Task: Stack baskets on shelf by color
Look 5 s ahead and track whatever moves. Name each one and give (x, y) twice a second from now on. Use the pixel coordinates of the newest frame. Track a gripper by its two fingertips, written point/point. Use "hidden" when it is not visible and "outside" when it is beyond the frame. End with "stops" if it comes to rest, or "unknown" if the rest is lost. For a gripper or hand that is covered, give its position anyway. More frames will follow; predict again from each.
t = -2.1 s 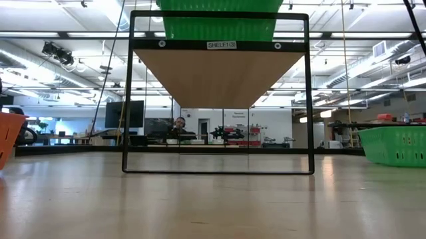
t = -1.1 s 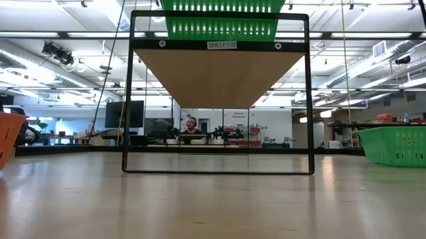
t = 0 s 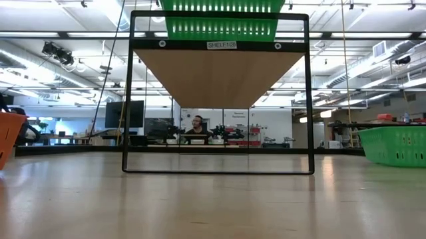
orange plastic basket: (7, 139) (11, 139) (14, 123) (51, 63) (129, 10) (187, 15) (204, 26) (208, 31) stops
robot's left gripper: outside outside outside outside outside (183, 5)/(183, 5) (204, 30)/(204, 29) (204, 34)/(204, 32) (204, 40)/(205, 36) (204, 38)/(204, 37) (204, 31)/(204, 26)

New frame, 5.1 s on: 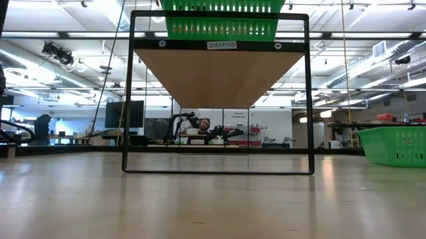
robot's left gripper: (207, 21)/(207, 17) (206, 23)/(206, 19) (203, 22)/(203, 22) (203, 19)/(203, 16) (205, 16)/(204, 11) (198, 43)/(196, 38) (198, 42)/(198, 42) (198, 42)/(197, 40) (201, 36)/(201, 31) outside outside

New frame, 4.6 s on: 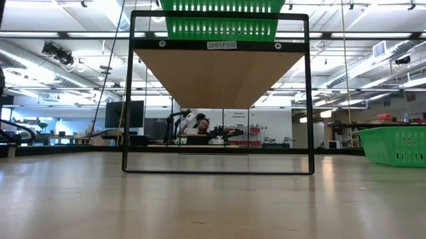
red plastic basket: hidden hidden hidden hidden (379, 5) (324, 11) (261, 24) (233, 28) hidden hidden hidden
robot's right gripper: outside outside outside outside outside (301, 2)/(301, 2) (252, 22)/(252, 22) (227, 39)/(227, 39) (214, 46)/(214, 46) (216, 58)/(217, 58) (216, 57)/(217, 60)

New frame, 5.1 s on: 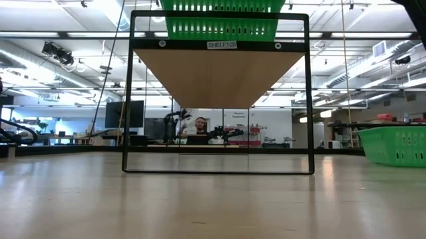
robot's left gripper: outside outside (161, 11)/(163, 8) outside outside outside outside (161, 26)/(161, 24) (166, 50)/(166, 48) (173, 63)/(173, 62) (175, 67)/(175, 65)
robot's right gripper: (218, 55)/(219, 57) (260, 35)/(265, 41) (275, 49)/(284, 51) (302, 61)/(315, 60) (331, 59)/(355, 56) (345, 76)/(372, 71) (347, 106)/(376, 105) (360, 118)/(389, 119) (360, 112)/(387, 116) (347, 85)/(370, 91) (348, 86)/(371, 91)

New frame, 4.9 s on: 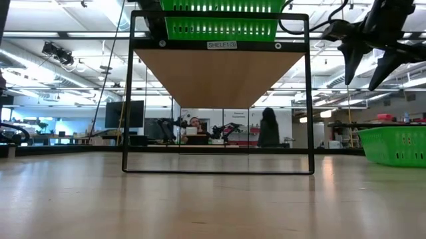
robot's left gripper: (177, 67)/(177, 66) (175, 55)/(174, 53) (196, 11)/(195, 8) (230, 18)/(230, 16) (239, 51)/(239, 51) (243, 51)/(244, 51) (242, 53)/(243, 52) (239, 58)/(240, 58) (239, 59)/(239, 58) (241, 38)/(241, 37) outside
robot's right gripper: (348, 86)/(370, 91) (349, 86)/(372, 91) (360, 90)/(384, 94) (356, 88)/(380, 93) (351, 86)/(374, 92) (350, 87)/(374, 92) (350, 87)/(374, 92) (350, 87)/(374, 92) (350, 87)/(374, 92) (359, 96)/(386, 99) (358, 118)/(387, 118)

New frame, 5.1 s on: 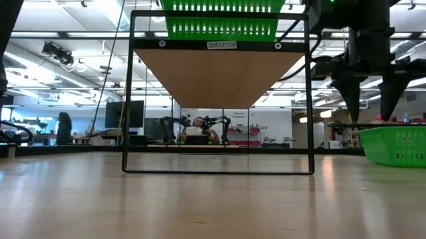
green plastic basket: (399, 146) (399, 146) (400, 145) (377, 115) (355, 85) (332, 54) (296, 38) (259, 22) (223, 5) (222, 9) (222, 13)
robot's right gripper: (357, 121)/(386, 122) (365, 141)/(388, 140) (385, 140)/(393, 140) (398, 112)/(402, 112) (371, 76)/(372, 76) (337, 27)/(338, 28) outside outside outside outside outside

